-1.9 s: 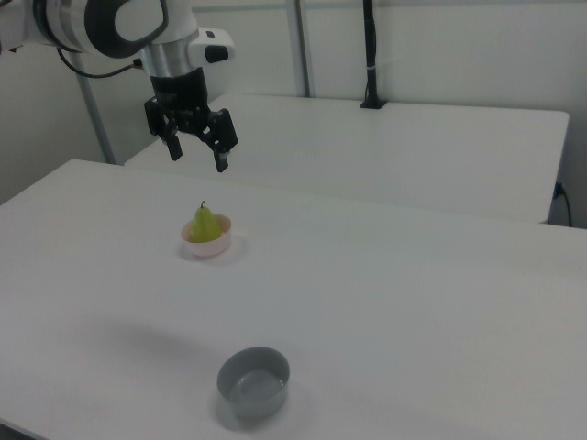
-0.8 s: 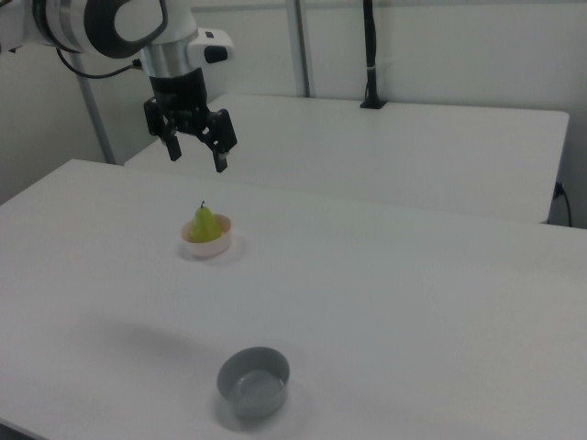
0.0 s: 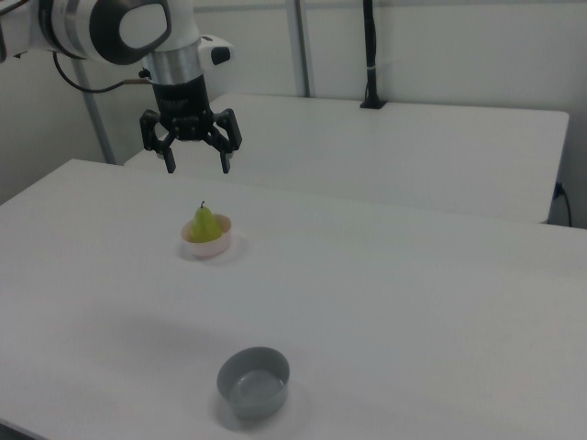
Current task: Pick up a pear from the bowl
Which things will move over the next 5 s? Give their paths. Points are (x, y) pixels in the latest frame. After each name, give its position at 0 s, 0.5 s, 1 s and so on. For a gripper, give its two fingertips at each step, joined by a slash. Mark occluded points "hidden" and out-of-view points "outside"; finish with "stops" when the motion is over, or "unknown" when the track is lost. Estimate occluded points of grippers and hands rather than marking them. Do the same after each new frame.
green pear: (205, 227) (205, 227) (205, 227) (205, 227) (205, 227) (205, 227) (206, 225) (206, 219) (207, 213) (204, 203) (198, 188)
gripper: (226, 171)/(176, 171) (221, 170)/(178, 167) (222, 188)/(184, 184) (219, 206)/(183, 207) (222, 219)/(187, 221) (219, 224)/(184, 226) (221, 226)/(188, 229) (217, 229)/(195, 230) (217, 222)/(196, 224) (214, 200)/(192, 201) (207, 188)/(185, 189)

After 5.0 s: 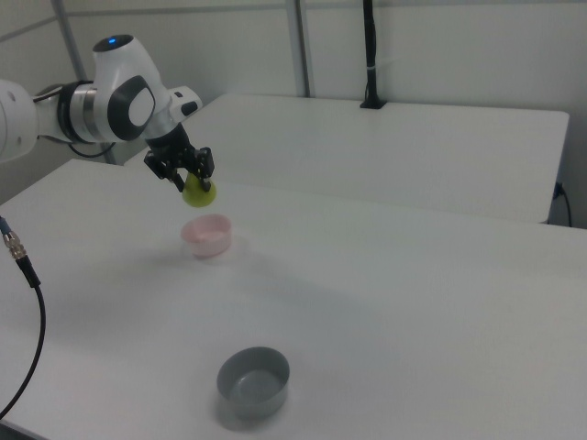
green pear: (198, 189) (198, 183) (198, 178) (209, 179) (253, 203) (286, 234) (319, 265) (351, 296) (354, 301) (356, 306) (358, 309)
gripper: (207, 189)/(185, 190) (204, 180)/(180, 180) (199, 172)/(174, 171) (218, 174)/(190, 174) (270, 204)/(239, 204) (314, 238)/(284, 237) (345, 273)/(316, 270) (365, 300)/(338, 295) (369, 312)/(343, 307) (377, 309)/(334, 301) (352, 281)/(307, 271)

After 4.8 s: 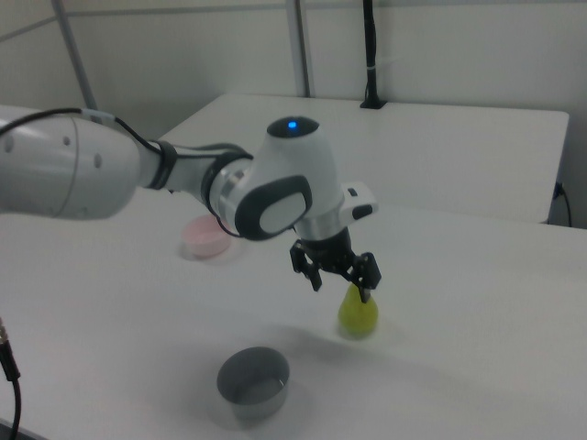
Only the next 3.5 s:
gripper: (366, 300)/(322, 290) (324, 249)/(278, 237) (279, 215)/(237, 200) (226, 181)/(190, 165) (230, 174)/(187, 165) (242, 173)/(199, 164) (236, 171)/(194, 161) (233, 171)/(191, 161)

